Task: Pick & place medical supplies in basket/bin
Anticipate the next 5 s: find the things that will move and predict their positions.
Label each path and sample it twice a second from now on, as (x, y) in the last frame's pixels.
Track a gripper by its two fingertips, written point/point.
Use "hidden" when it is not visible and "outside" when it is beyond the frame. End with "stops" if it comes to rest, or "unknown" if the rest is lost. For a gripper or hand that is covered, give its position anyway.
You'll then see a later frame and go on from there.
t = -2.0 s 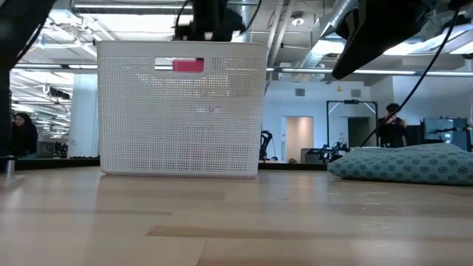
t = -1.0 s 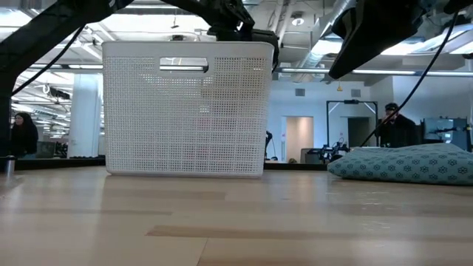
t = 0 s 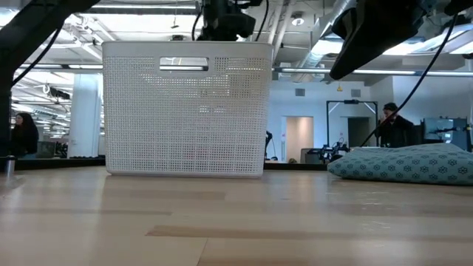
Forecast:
robot's left gripper: (219, 76)/(223, 75) (209, 2)/(210, 1) outside outside outside outside (100, 16)/(100, 16) (99, 72)/(99, 72) (92, 85)/(92, 85) stops
robot's right gripper: (333, 78)/(333, 78) (319, 52)/(319, 52) outside outside outside outside (431, 29)/(431, 29) (431, 35)/(431, 35) stops

